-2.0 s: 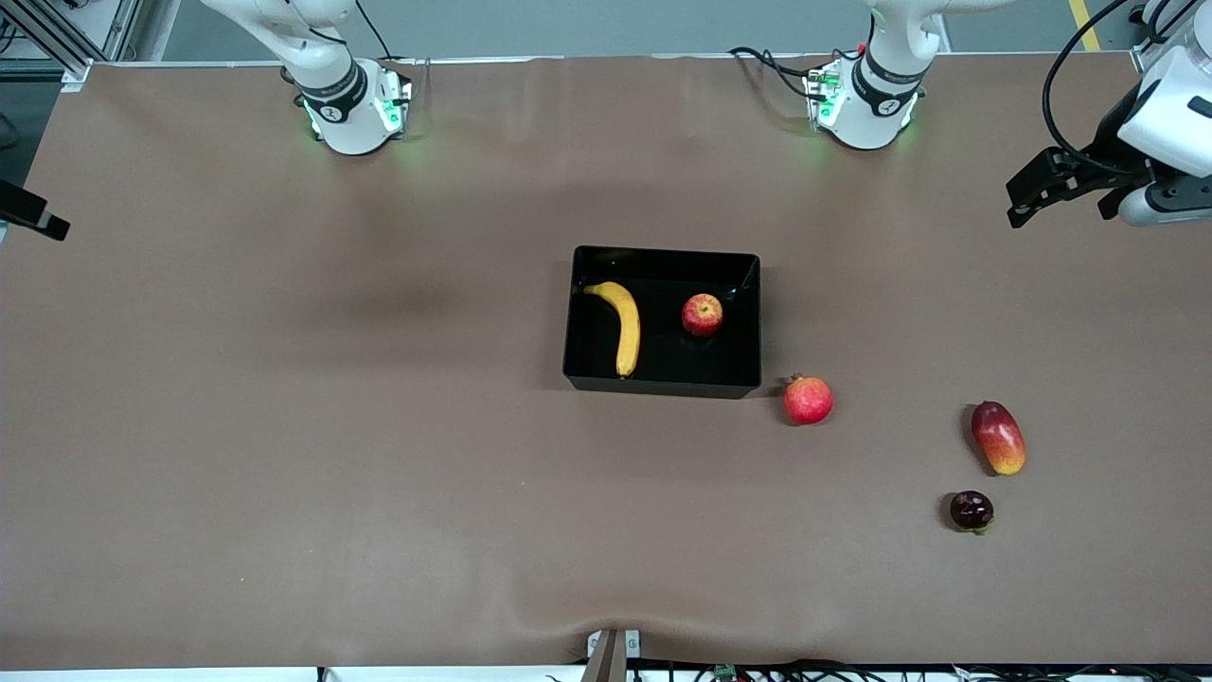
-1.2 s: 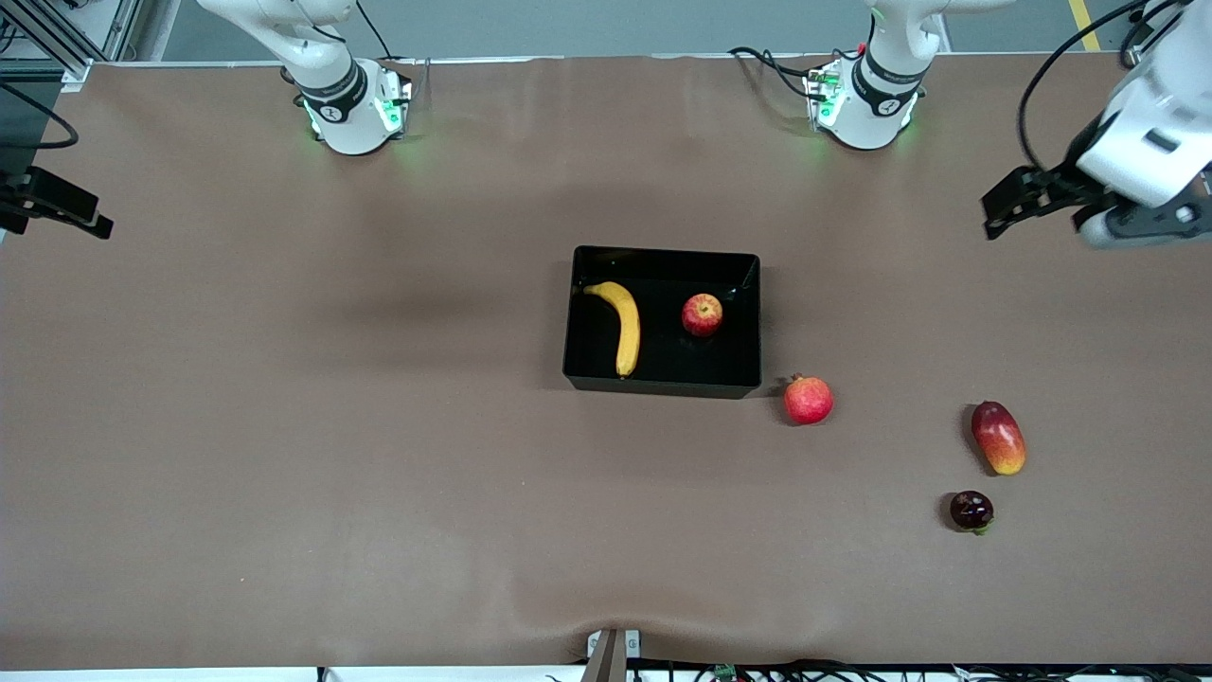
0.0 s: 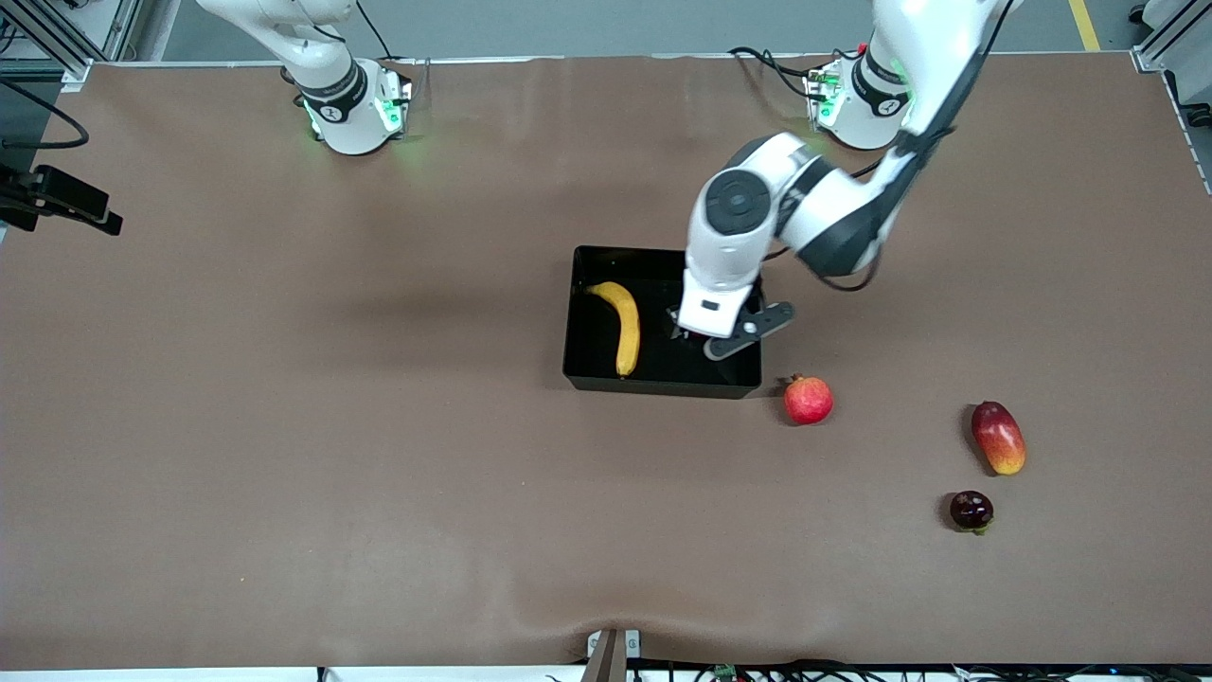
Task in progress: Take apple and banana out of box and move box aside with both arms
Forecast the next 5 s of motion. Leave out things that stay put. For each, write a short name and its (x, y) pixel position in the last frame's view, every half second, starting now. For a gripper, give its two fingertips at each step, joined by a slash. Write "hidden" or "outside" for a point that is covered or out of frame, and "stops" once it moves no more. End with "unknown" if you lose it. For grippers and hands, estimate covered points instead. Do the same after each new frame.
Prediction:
red apple: hidden hidden hidden hidden hidden (893, 335) (948, 349) (943, 354) (935, 356) stops
robot's left gripper: (682, 333)/(730, 308) (684, 330)/(726, 304) (684, 328)/(725, 303) (686, 341)/(720, 320) (721, 340)/(763, 317) (879, 348)/(928, 325) (934, 365)/(978, 344) (935, 371)/(974, 353) (919, 368)/(956, 351) (896, 373)/(945, 355) (784, 347)/(841, 339)
robot's right gripper: (38, 223)/(117, 227) (38, 222)/(116, 226) (40, 218)/(118, 222) (41, 217)/(119, 221) (41, 217)/(119, 221) (42, 217)/(120, 221) (43, 217)/(121, 221) (37, 235)/(116, 239) (14, 270)/(95, 274) (1, 305)/(83, 309) (6, 323)/(87, 328)

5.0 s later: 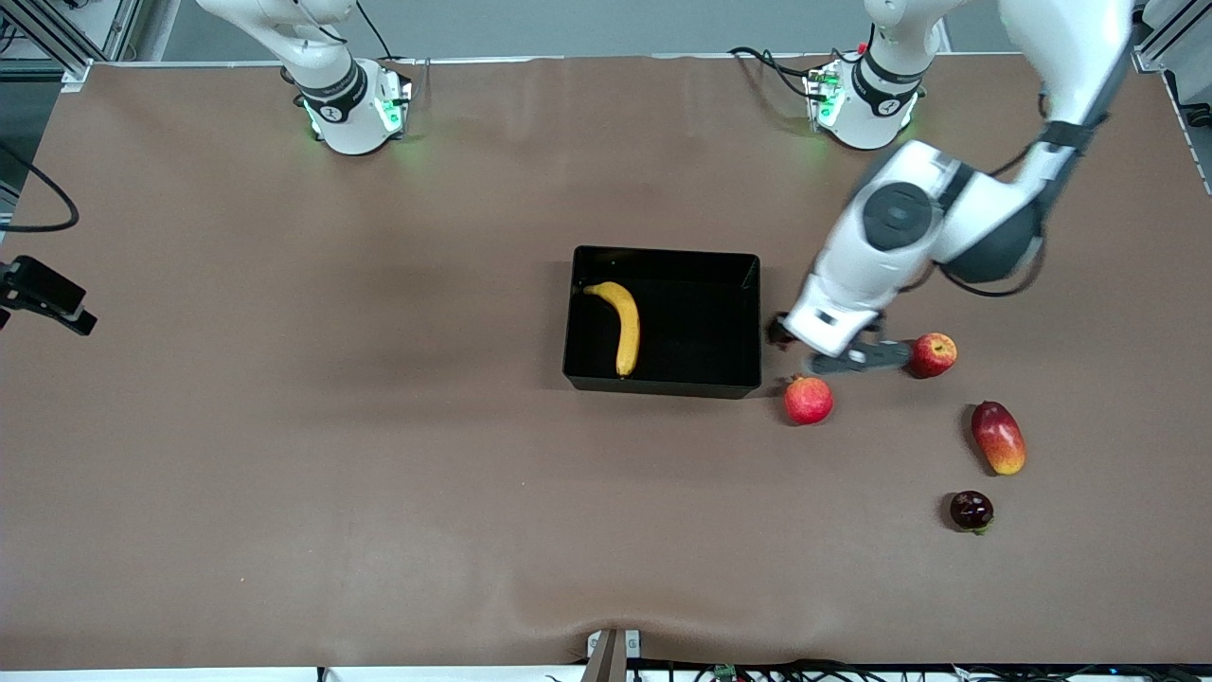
yellow banana: (621, 324) (621, 324) (621, 324) (621, 324) (623, 329) (626, 334) (686, 340) (809, 370) (872, 398) (878, 417) (885, 435)
robot's left gripper: (786, 347)/(843, 339) (661, 313)/(717, 313) (608, 328)/(658, 324) (607, 329)/(651, 325) (618, 329)/(637, 327) (618, 337)/(638, 334) (659, 332)/(682, 328) (813, 382)/(838, 378) (904, 408)/(929, 409) (893, 438)/(914, 441) (884, 446)/(911, 449)
robot's right gripper: (6, 323)/(87, 328) (49, 342)/(129, 343) (105, 350)/(183, 346) (138, 352)/(215, 345) (205, 355)/(281, 341) (259, 354)/(332, 336) (328, 361)/(394, 339) (400, 359)/(459, 332) (442, 368)/(497, 339) (500, 364)/(548, 334) (540, 367)/(588, 344)

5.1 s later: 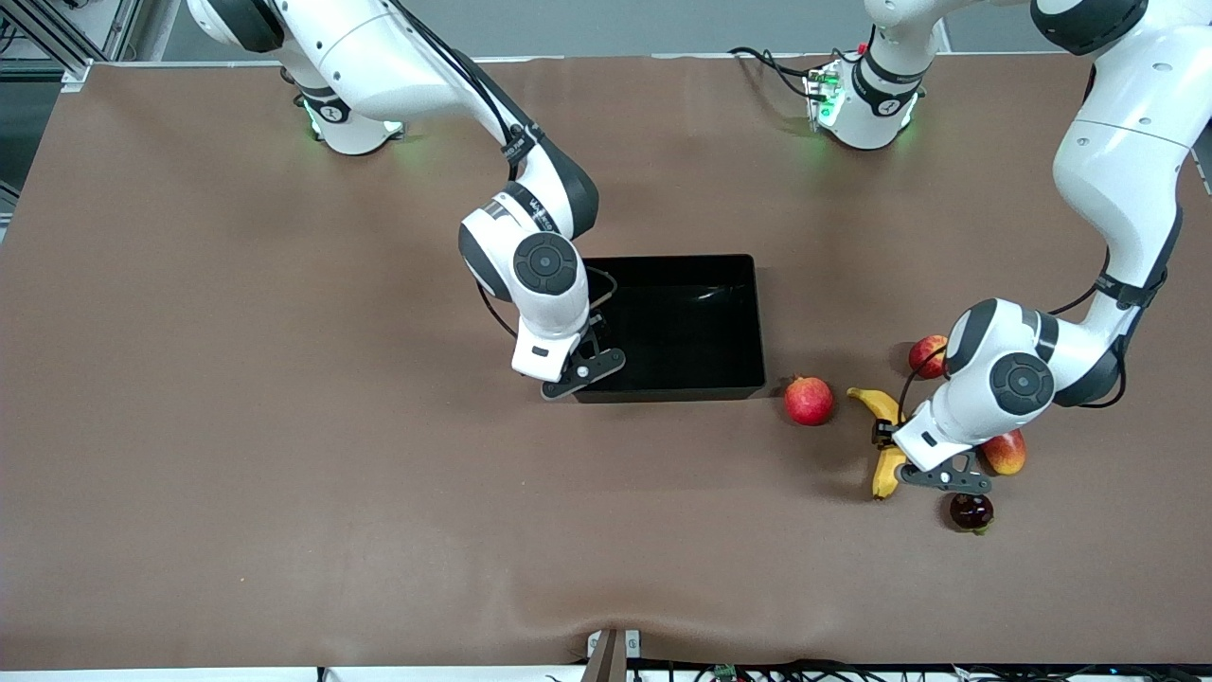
black box: (665, 328) (665, 328) (665, 328) (665, 328) (665, 328) (661, 317) (645, 343) (576, 360) (502, 377) (426, 386) (349, 386)
robot's left gripper: (884, 447)/(916, 451) (944, 455)/(1010, 460) (998, 387)/(1079, 383) (1003, 298)/(1089, 290) (1024, 244)/(1110, 237) (1019, 216)/(1102, 209) (1022, 209)/(1106, 201) (1020, 213)/(1102, 205) (1015, 223)/(1096, 215) (1024, 223)/(1105, 214) (1033, 224)/(1113, 214)
robot's right gripper: (540, 367)/(588, 344) (545, 361)/(592, 338) (542, 359)/(590, 340) (535, 355)/(586, 347) (545, 353)/(585, 346) (569, 348)/(572, 348) (554, 359)/(557, 359) (497, 386)/(500, 386) (410, 393)/(412, 393) (323, 385)/(326, 385) (251, 388)/(253, 388)

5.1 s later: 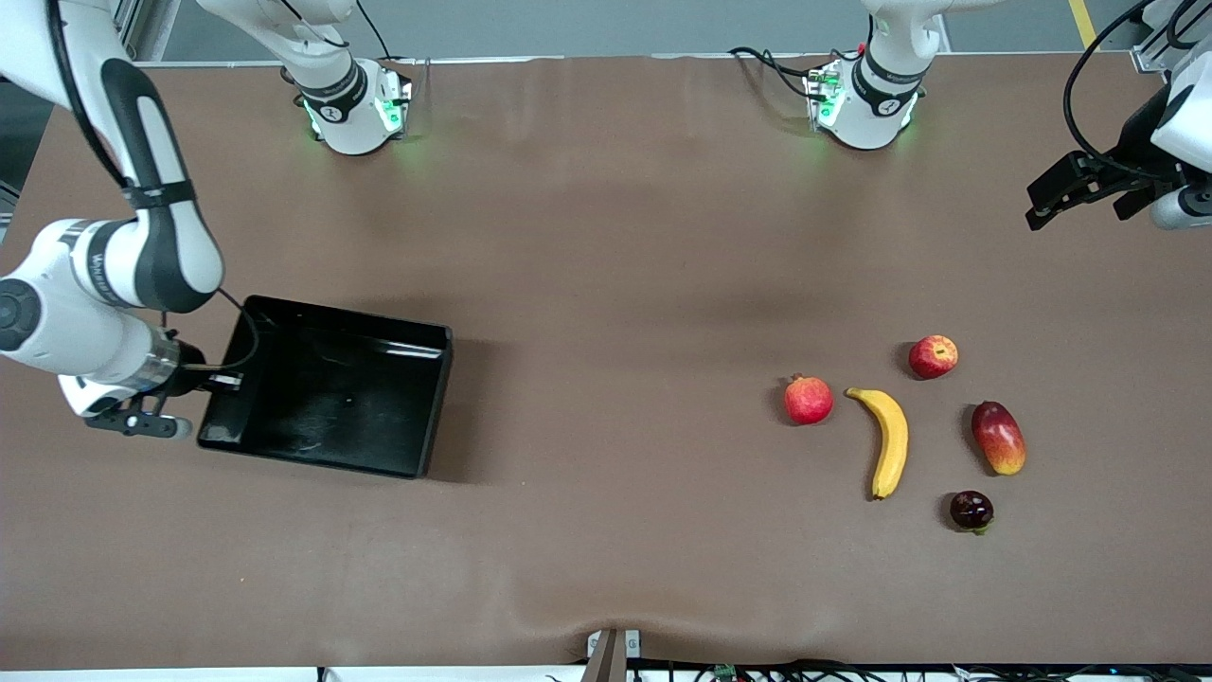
black box: (328, 386) (308, 389) (288, 391) (273, 392) stops
robot's right gripper: (234, 390)/(236, 390) (188, 389)/(191, 390) (178, 399)/(181, 399) (153, 401)/(191, 403) (149, 422)/(204, 419) (123, 432)/(188, 423) (106, 335)/(175, 334) (72, 261)/(145, 267) (58, 240)/(132, 249) (49, 238)/(125, 246) (43, 238)/(119, 245)

